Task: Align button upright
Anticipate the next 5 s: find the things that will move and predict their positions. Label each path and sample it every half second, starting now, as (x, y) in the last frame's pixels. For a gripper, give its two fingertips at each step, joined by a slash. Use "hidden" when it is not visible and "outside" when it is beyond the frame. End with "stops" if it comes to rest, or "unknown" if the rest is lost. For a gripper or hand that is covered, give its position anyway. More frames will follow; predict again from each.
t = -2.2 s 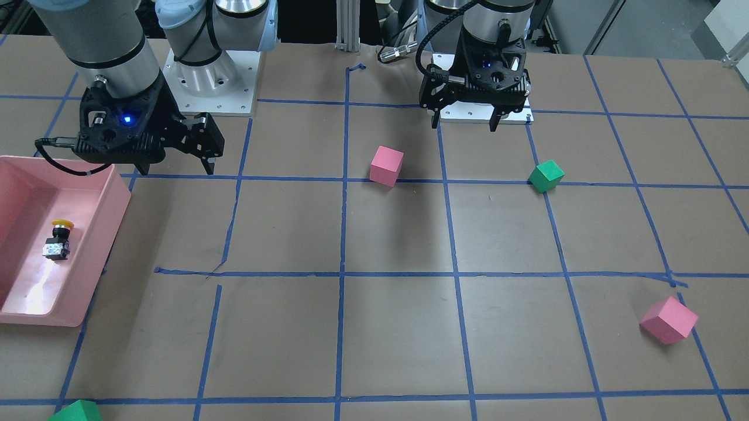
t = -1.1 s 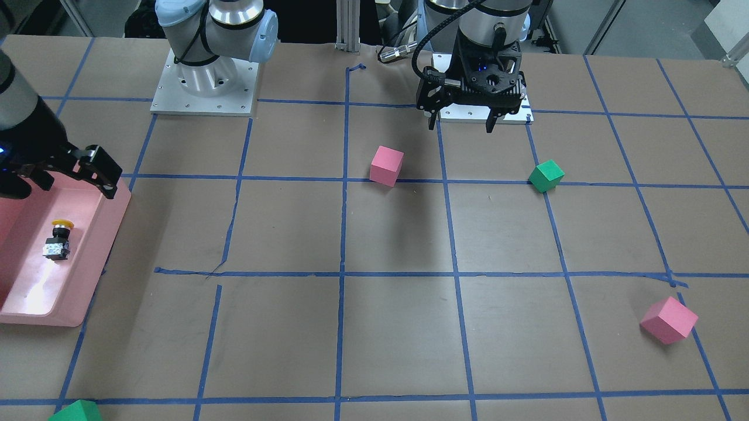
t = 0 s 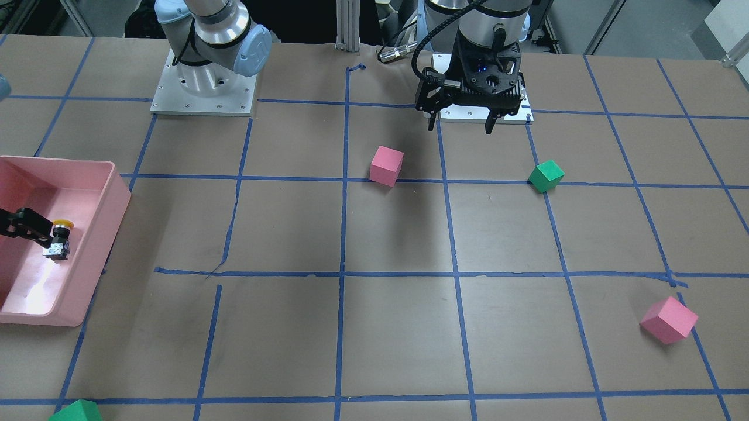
yellow-capped black push button: (57, 240) (57, 240) (57, 240) (57, 238) (40, 228) hidden hidden hidden hidden hidden hidden
robot's right gripper: (47, 245)/outside (69, 247)/(22, 250) (71, 253)/(25, 256) (71, 255)/(40, 257) (47, 248)/(26, 248) (55, 230)/(30, 232) (182, 221)/(158, 222) (314, 234)/(292, 234) (351, 244)/(332, 244) (362, 246)/(343, 246) (362, 249)/(344, 249)

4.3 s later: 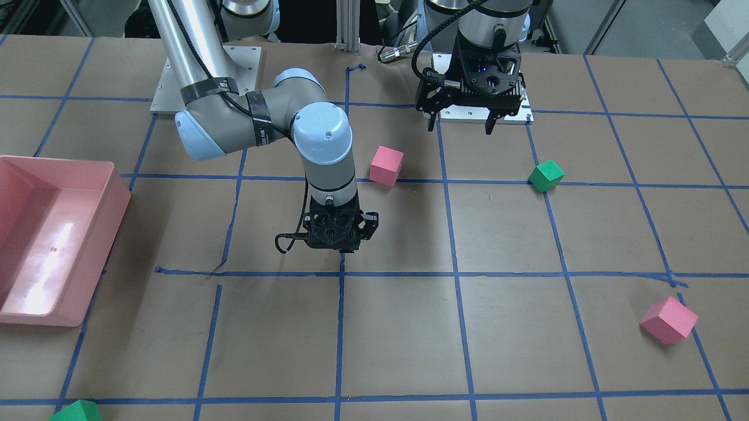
robot's left gripper: (486, 131)/(433, 129) (485, 131)/(433, 129) (486, 131)/(433, 129) (486, 131)/(433, 129) (489, 134)/(436, 132) (500, 156)/(444, 155) (451, 185)/(398, 186) (403, 199)/(358, 202) (384, 220)/(343, 222) (374, 230)/(335, 230) (365, 232)/(335, 231)
robot's right gripper: (356, 245)/(338, 245) (363, 248)/(345, 248) (361, 249)/(344, 249) (361, 245)/(341, 246) (358, 233)/(316, 236) (275, 217)/(226, 216) (225, 183)/(166, 179) (218, 162)/(157, 157) stops

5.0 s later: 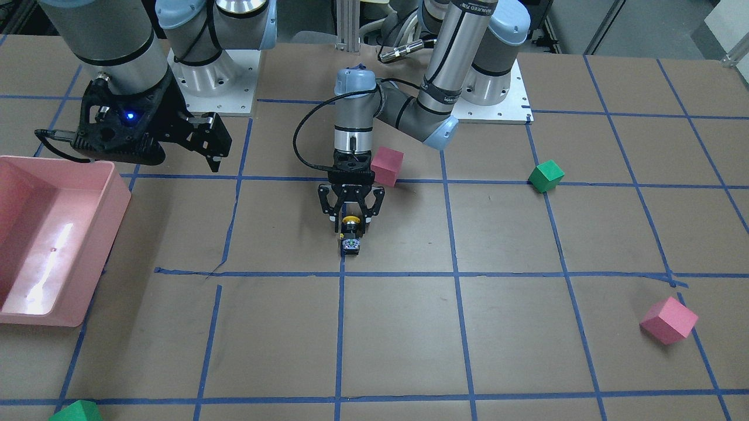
yellow-capped black push button: (350, 236) (344, 243) (338, 250) (331, 257) (335, 257) (338, 256) (338, 263) stops
robot's left gripper: (366, 232)/(334, 231) (354, 234)/(338, 233) (349, 247)/(332, 248) (335, 241)/(320, 247) (333, 239)/(324, 251) (337, 248)/(329, 261) (341, 254)/(331, 273) (376, 254)/(356, 289) (421, 217)/(387, 240) (481, 172)/(430, 173) (499, 135)/(445, 134)

